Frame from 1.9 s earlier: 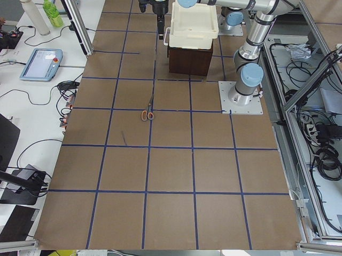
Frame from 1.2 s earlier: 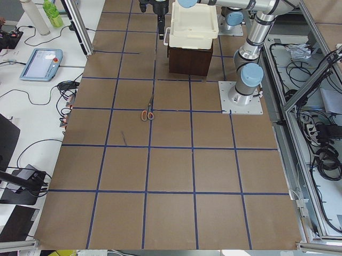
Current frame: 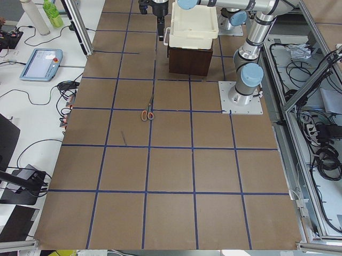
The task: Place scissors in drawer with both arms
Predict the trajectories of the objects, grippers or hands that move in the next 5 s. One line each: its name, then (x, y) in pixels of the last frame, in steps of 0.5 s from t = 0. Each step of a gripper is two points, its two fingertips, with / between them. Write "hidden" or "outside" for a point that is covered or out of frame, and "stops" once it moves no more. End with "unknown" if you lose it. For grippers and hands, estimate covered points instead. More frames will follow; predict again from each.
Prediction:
robot's left gripper: (161, 41)/(161, 31) (161, 48)/(164, 38) (159, 66)/(165, 55) (159, 80)/(167, 70) (156, 87)/(165, 77) (156, 89)/(167, 80) (154, 93)/(166, 86) (152, 96)/(165, 90) (146, 99)/(160, 97) (142, 104)/(157, 104) (141, 105)/(155, 106)
robot's right gripper: (146, 15)/(143, 9) (149, 21)/(142, 17) (160, 23)/(152, 23) (165, 27)/(155, 28) (165, 31)/(155, 33) (167, 33)/(157, 35) (168, 34)/(158, 36) (169, 34)/(158, 36) (169, 35)/(159, 37) (168, 35)/(158, 38) (165, 35)/(155, 36)

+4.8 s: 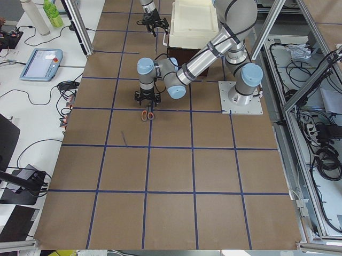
orange-handled scissors: (149, 110) (149, 110) (149, 110) (149, 110) (147, 110) (146, 109) (145, 108) (145, 107) (144, 104) (145, 100) (146, 89)
wooden drawer with white handle: (179, 39) (177, 39) (175, 39) (173, 39) (171, 39) (170, 39) (168, 39) (167, 39) (165, 39) (164, 39) (162, 39)
robot's left gripper: (142, 105)/(156, 106) (142, 106)/(155, 107) (143, 108)/(155, 109) (145, 108)/(153, 109) (145, 108)/(150, 108) (144, 107)/(149, 108) (144, 107)/(149, 107) (143, 105)/(148, 106) (142, 102)/(147, 102) (142, 98)/(147, 98) (143, 88)/(149, 88)
robot's right gripper: (167, 35)/(156, 37) (164, 35)/(153, 37) (162, 35)/(151, 37) (160, 36)/(149, 38) (158, 36)/(148, 38) (157, 36)/(147, 37) (155, 36)/(144, 38) (154, 37)/(143, 38) (152, 37)/(141, 38) stops

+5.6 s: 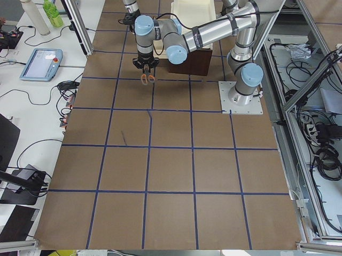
orange-handled scissors: (147, 74) (147, 71) (147, 68) (148, 66) (148, 64) (149, 58) (151, 53) (154, 44) (156, 37) (157, 39) (157, 42)
robot's left gripper: (144, 72)/(149, 72) (144, 68)/(150, 68) (145, 66)/(150, 65) (144, 64)/(150, 64) (144, 62)/(150, 62) (145, 58)/(150, 58) (147, 52)/(152, 51) (151, 42)/(155, 41) (153, 35)/(157, 34) (154, 34)/(159, 34) (154, 36)/(161, 35)
robot's right gripper: (148, 37)/(138, 38) (147, 37)/(137, 38) (146, 37)/(135, 38) (145, 37)/(135, 38) (145, 33)/(134, 33) (145, 28)/(134, 27) (146, 8)/(136, 6) outside outside outside outside

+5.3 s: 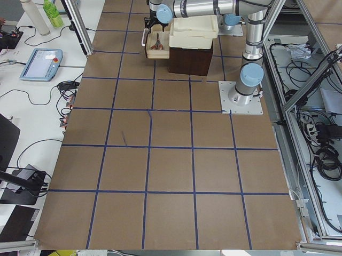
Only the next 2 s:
robot's left gripper: (151, 33)/(163, 32) (147, 31)/(159, 29) (147, 38)/(160, 33) (157, 40)/(163, 31) (166, 42)/(167, 32)

